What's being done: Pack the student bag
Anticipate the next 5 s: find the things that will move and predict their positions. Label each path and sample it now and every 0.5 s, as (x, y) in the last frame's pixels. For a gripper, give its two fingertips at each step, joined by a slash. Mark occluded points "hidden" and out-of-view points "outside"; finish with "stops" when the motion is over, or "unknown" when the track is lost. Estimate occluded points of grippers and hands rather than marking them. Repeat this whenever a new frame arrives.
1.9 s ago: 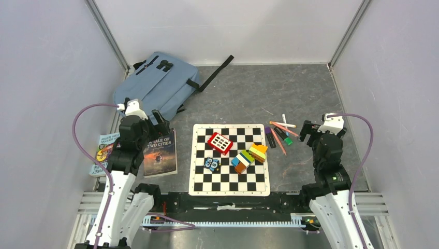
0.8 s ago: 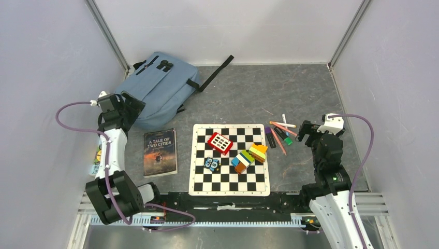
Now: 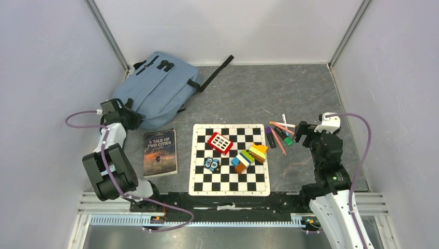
blue backpack: (157, 90) (170, 80) (186, 102) (188, 105) (189, 106) (189, 106) (190, 100) stops
robot's left gripper: (143, 120)/(145, 116) (157, 72)/(157, 72) (178, 65)/(178, 65) (184, 69)/(184, 69) (187, 70)/(187, 70) (189, 71)/(189, 71) (193, 79)/(212, 85) (204, 124)/(218, 142) (202, 117)/(213, 125) (203, 111)/(210, 114) (208, 113)/(213, 116)
robot's right gripper: (296, 126)/(317, 128) (277, 124)/(295, 118) (249, 124)/(263, 109) (226, 126)/(239, 108) (216, 127)/(226, 109) (212, 125)/(221, 111) (220, 116)/(220, 116) stops

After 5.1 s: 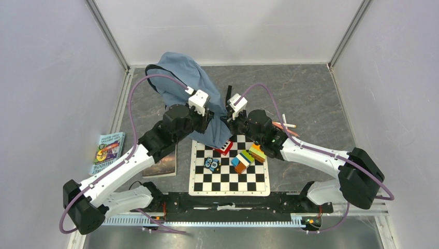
blue backpack: (191, 98) (191, 98) (190, 99) (191, 100) (193, 99) (195, 96) (199, 93) (204, 94) (205, 95) (207, 96) (209, 97)
robot's left gripper: (209, 113)/(213, 115) (213, 113)/(213, 113) (208, 117)/(208, 117) (202, 117)/(202, 117) (188, 98)/(188, 98) (159, 82)/(159, 82) (175, 87)/(175, 87) (185, 89)/(185, 89) (188, 89)/(188, 89) (189, 90)/(189, 90) (182, 87)/(182, 87)
robot's right gripper: (221, 118)/(221, 118) (220, 117)/(220, 117) (221, 117)/(221, 117) (220, 117)/(220, 117) (224, 114)/(224, 114) (226, 104)/(226, 104) (229, 102)/(244, 91) (228, 110)/(242, 91) (204, 106)/(217, 83) (206, 95)/(209, 90) (219, 91)/(219, 91)

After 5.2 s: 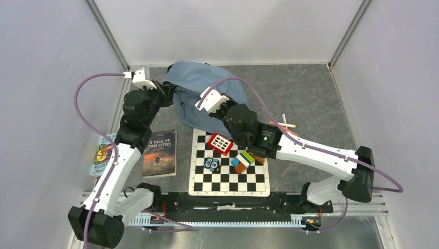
robot's left gripper: (173, 85)/(173, 85) (166, 91)/(166, 91) (170, 90)/(170, 90) (170, 89)/(170, 89) (170, 89)/(170, 89) (177, 96)/(177, 96) (168, 104)/(180, 96) (159, 112)/(170, 102) (177, 122)/(185, 110) (183, 109)/(185, 104) (182, 116)/(182, 116)
robot's right gripper: (222, 93)/(222, 93) (222, 96)/(223, 95) (199, 90)/(218, 69) (191, 100)/(201, 82) (201, 86)/(201, 86) (204, 83)/(204, 83) (208, 80)/(208, 80) (211, 79)/(211, 79) (209, 80)/(209, 80) (210, 80)/(210, 80) (228, 56)/(228, 56)

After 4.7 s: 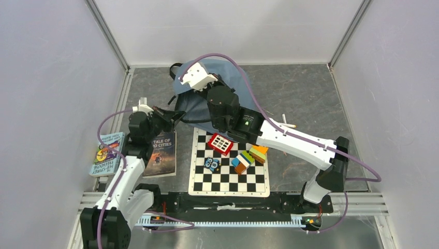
A Tale of Two Cities book: (160, 153) (160, 153) (160, 153) (160, 153) (160, 153) (160, 153) (160, 153) (158, 153) (174, 148) (178, 140) (178, 134)
robot's left gripper: (184, 112)/(184, 112) (178, 117)/(178, 117) (174, 121)/(174, 119) (157, 136)/(167, 122) (148, 148)/(161, 134) (163, 147)/(181, 141) (162, 146)/(179, 144) (171, 143)/(171, 143) (170, 133)/(170, 133) (167, 129)/(167, 129) (165, 121)/(165, 121)
robot's right gripper: (218, 73)/(218, 73) (238, 46)/(238, 46) (234, 47)/(234, 47) (240, 53)/(240, 53) (240, 54)/(240, 54) (238, 56)/(238, 56) (239, 57)/(239, 57) (239, 57)/(239, 57) (239, 61)/(239, 61) stops

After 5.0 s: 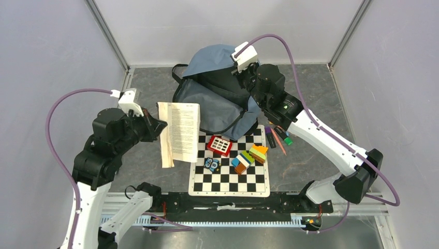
A Tale of Two Cities book: (178, 133) (195, 147) (190, 157) (181, 162) (181, 162) (181, 162) (181, 162) (180, 162) (177, 162) stops
robot's left gripper: (166, 122)/(166, 122) (182, 135)/(182, 135) (182, 142)/(182, 142) (179, 149)/(193, 146) (177, 157)/(196, 157) (178, 157)/(197, 158) (179, 157)/(197, 159) (179, 157)/(197, 158) (183, 155)/(190, 155) (178, 158)/(193, 159) (180, 160)/(190, 161)

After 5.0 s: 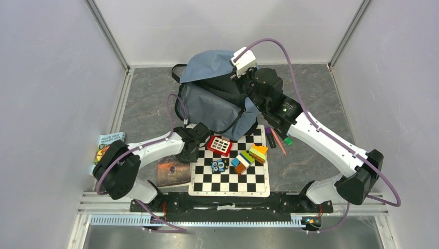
blue backpack: (219, 94) (219, 94) (219, 94) (219, 95) (220, 95) (220, 95) (220, 96) (220, 96) (219, 90) (228, 80) (235, 81)
robot's left gripper: (180, 160)/(190, 161) (185, 154)/(185, 154) (179, 154)/(190, 154) (176, 157)/(190, 158) (179, 158)/(189, 159) (181, 158)/(188, 158) (183, 156)/(183, 156) (175, 144)/(175, 144) (165, 143)/(181, 141) (155, 144)/(171, 133) (154, 152)/(169, 141)
robot's right gripper: (236, 69)/(236, 69) (236, 70)/(236, 70) (236, 70)/(236, 70) (238, 72)/(238, 72) (239, 72)/(239, 72) (239, 72)/(239, 72) (240, 74)/(240, 74) (243, 77)/(243, 77) (235, 91)/(251, 81) (229, 107)/(247, 95) (202, 150)/(216, 143)

